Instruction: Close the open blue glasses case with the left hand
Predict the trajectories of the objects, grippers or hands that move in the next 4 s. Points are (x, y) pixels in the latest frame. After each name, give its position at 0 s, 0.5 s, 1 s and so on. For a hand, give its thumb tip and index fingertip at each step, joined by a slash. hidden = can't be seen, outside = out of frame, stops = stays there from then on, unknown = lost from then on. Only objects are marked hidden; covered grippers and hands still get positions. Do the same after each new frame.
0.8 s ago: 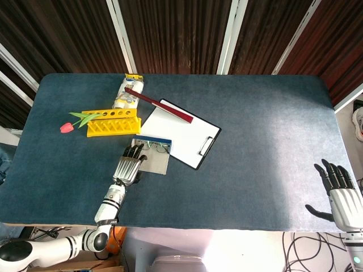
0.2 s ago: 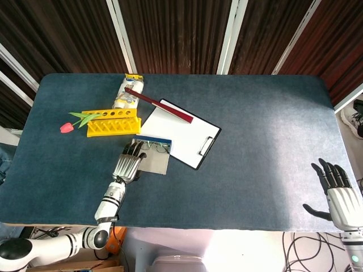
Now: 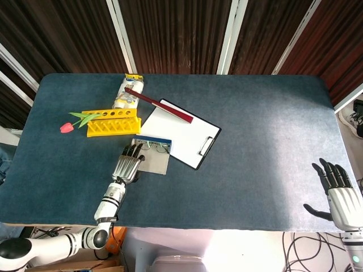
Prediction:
blue glasses case: (150, 154) (150, 154) (152, 155) (156, 154) (159, 155) (163, 155) (166, 156) stops
left robot hand: (143, 160)/(142, 143) (143, 159)/(142, 143) (145, 162)/(145, 143) (147, 161)/(147, 146) (149, 157)/(149, 140) (151, 150)/(150, 131) (154, 145)/(154, 128) (160, 148)/(159, 127) (158, 159)/(160, 133)
right robot hand: (304, 205)/(313, 164) (304, 205)/(313, 164) (305, 206)/(314, 164) (306, 206)/(316, 165) (307, 206)/(316, 165) stops

